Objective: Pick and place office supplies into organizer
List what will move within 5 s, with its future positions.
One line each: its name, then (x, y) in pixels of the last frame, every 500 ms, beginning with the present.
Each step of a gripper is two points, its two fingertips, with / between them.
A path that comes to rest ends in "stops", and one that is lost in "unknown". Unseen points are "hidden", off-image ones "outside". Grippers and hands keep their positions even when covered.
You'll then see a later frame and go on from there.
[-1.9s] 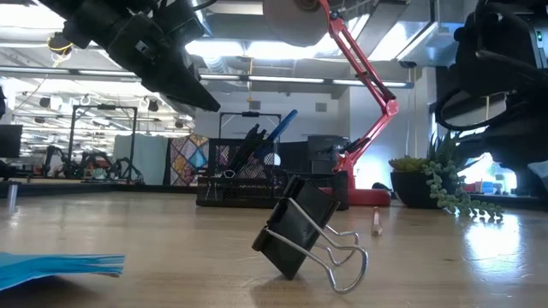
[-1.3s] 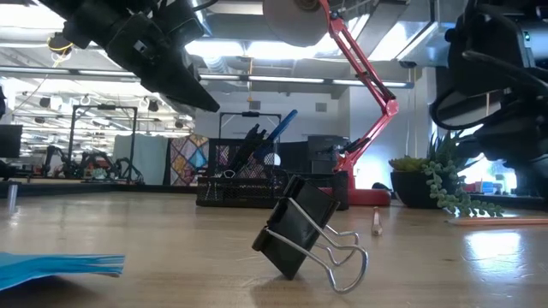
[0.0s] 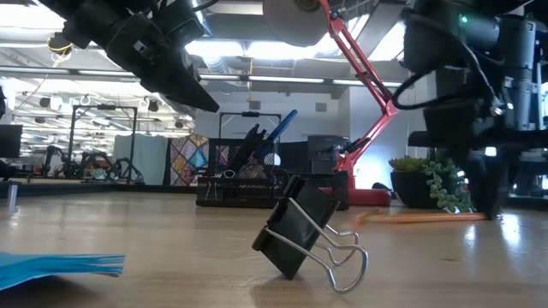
yellow pencil: (438, 217) (321, 241) (332, 262) (332, 262) (332, 262) (332, 262) (332, 262) (332, 262) (330, 259) (327, 253) (320, 245)
yellow pencil: (366, 216) (286, 209) stops
robot's left gripper: (217, 109)/(214, 107) (217, 120)/(215, 118) (212, 131)/(209, 129) (212, 130)/(210, 128) (218, 78)/(209, 74) (226, 73)/(203, 63) (206, 112)/(172, 102) (162, 161)/(93, 149) (165, 237)/(114, 250) (149, 249)/(131, 254) (140, 260)/(139, 260)
robot's right gripper: (483, 228)/(480, 227) (381, 236)/(381, 236) (380, 235)/(380, 235) (371, 181)/(370, 180) (373, 178)/(373, 178) (368, 173)/(368, 173) (360, 166)/(358, 165) (352, 158)/(351, 158) (347, 153)/(346, 153) (342, 135)/(341, 136) (384, 109)/(383, 110)

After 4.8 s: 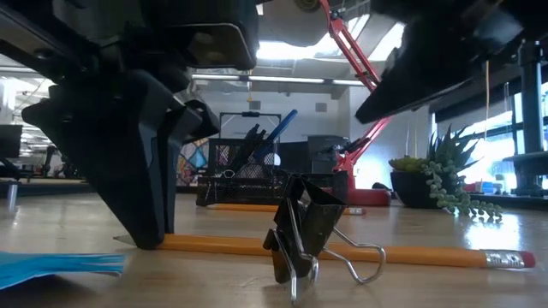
yellow pencil: (325, 250) (312, 238) (325, 222) (329, 222) (331, 223) (333, 223) (331, 223) (328, 223) (324, 223) (320, 223) (317, 222)
robot's left gripper: (136, 255)/(135, 255) (168, 254)/(168, 254) (226, 236)/(226, 236) (228, 236)/(228, 236) (227, 236)/(227, 236) (226, 237)/(226, 237) (223, 238)/(223, 238) (222, 238)/(222, 238) (209, 239)/(208, 239) stops
robot's right gripper: (356, 112)/(355, 113) (421, 155)/(420, 156) (417, 137)/(416, 138) (429, 154)/(417, 155) (437, 157)/(415, 155) (423, 190)/(403, 182) (411, 243)/(392, 229) (406, 256)/(392, 245) (408, 258)/(394, 247) (400, 250)/(388, 240) (381, 250)/(373, 240)

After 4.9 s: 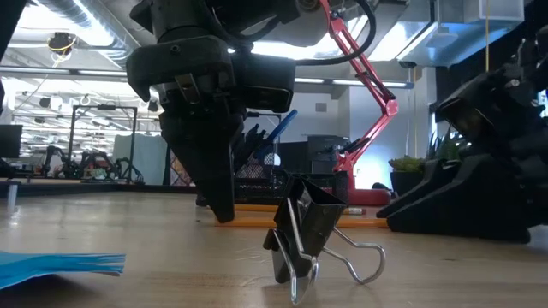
yellow pencil: (317, 222) (314, 223) (310, 224) (310, 224) (305, 224) (302, 224) (302, 224) (302, 224) (302, 224) (303, 223) (311, 222)
robot's left gripper: (207, 239)/(207, 239) (206, 240)/(206, 240) (197, 241)/(197, 241) (198, 241)/(198, 241) (194, 236)/(194, 236) (194, 236)/(194, 236) (194, 236)/(194, 236) (194, 236)/(194, 236) (194, 236)/(194, 236) (194, 236)/(194, 236) (213, 145)/(205, 141)
robot's right gripper: (385, 248)/(376, 238) (385, 256)/(374, 246) (402, 261)/(385, 254) (398, 264)/(383, 256) (394, 264)/(383, 259) (394, 264)/(382, 256) (412, 271)/(386, 258) (408, 269)/(383, 252) (401, 267)/(386, 256) (394, 263)/(390, 260) (391, 258)/(389, 256)

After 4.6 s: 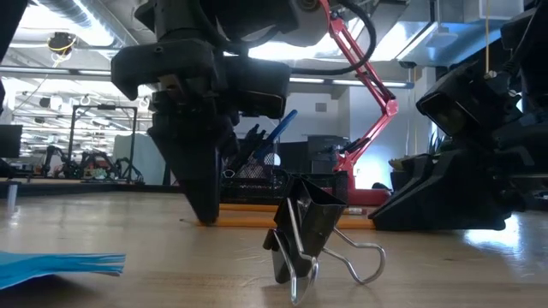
yellow pencil: (303, 222) (313, 222) (322, 222) (325, 212) (313, 175) (301, 139) (285, 107) (277, 98) (272, 88) (271, 77) (265, 50)
robot's left gripper: (197, 230)/(196, 230) (219, 127)/(211, 122) (182, 158)/(171, 157) (175, 163)/(164, 162) (170, 163)/(159, 162) (137, 155)/(125, 155) (198, 107)/(193, 107) (210, 118)/(205, 120) (199, 124)/(198, 124) (195, 126)/(195, 126) (194, 95)/(194, 94)
robot's right gripper: (394, 263)/(390, 260) (391, 254)/(388, 252) (397, 226)/(394, 225) (392, 227)/(389, 226) (382, 207)/(380, 206) (375, 139)/(373, 138) (342, 97)/(341, 97) (322, 84)/(321, 84) (322, 85)/(321, 84) (328, 82)/(320, 80) outside

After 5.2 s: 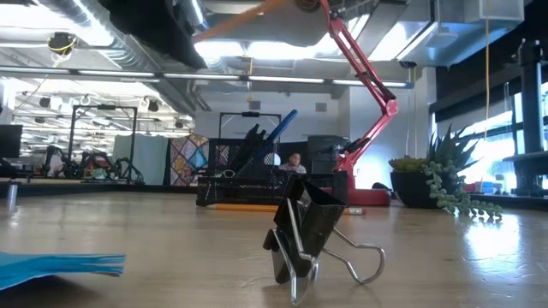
yellow pencil: (255, 12) (221, 3) (207, 3) (208, 3) (208, 4) (222, 9) (248, 38) (252, 41) (274, 75) (274, 94) (264, 119)
robot's left gripper: (200, 68)/(199, 67) (205, 52)/(204, 51) (218, 39)/(218, 39) (219, 37)/(218, 36) (219, 40)/(217, 38) (217, 88)/(208, 82) (180, 118)/(174, 113) (179, 116)/(173, 111) (173, 125)/(167, 121) stops
robot's right gripper: outside outside outside outside outside outside outside outside (298, 25)/(298, 27) (299, 43)/(299, 44) (281, 65)/(282, 66)

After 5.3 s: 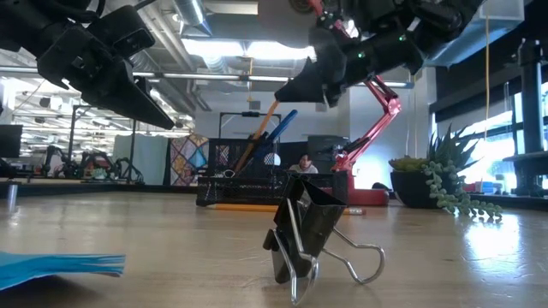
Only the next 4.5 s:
yellow pencil: (258, 134) (253, 143) (259, 149) stops
robot's left gripper: (172, 126)/(166, 123) (172, 126)/(166, 123) (172, 126)/(166, 123) (172, 127)/(165, 124) (167, 128)/(158, 122) (179, 102)/(163, 93) (206, 87)/(173, 70) (270, 152)/(210, 146) (302, 141)/(240, 135) (330, 107)/(272, 93)
robot's right gripper: (275, 91)/(276, 92) (268, 106)/(270, 108) (268, 106)/(272, 111) (284, 78)/(287, 85) (315, 39)/(312, 53) outside/(360, 30) (400, 31)/(374, 56) stops

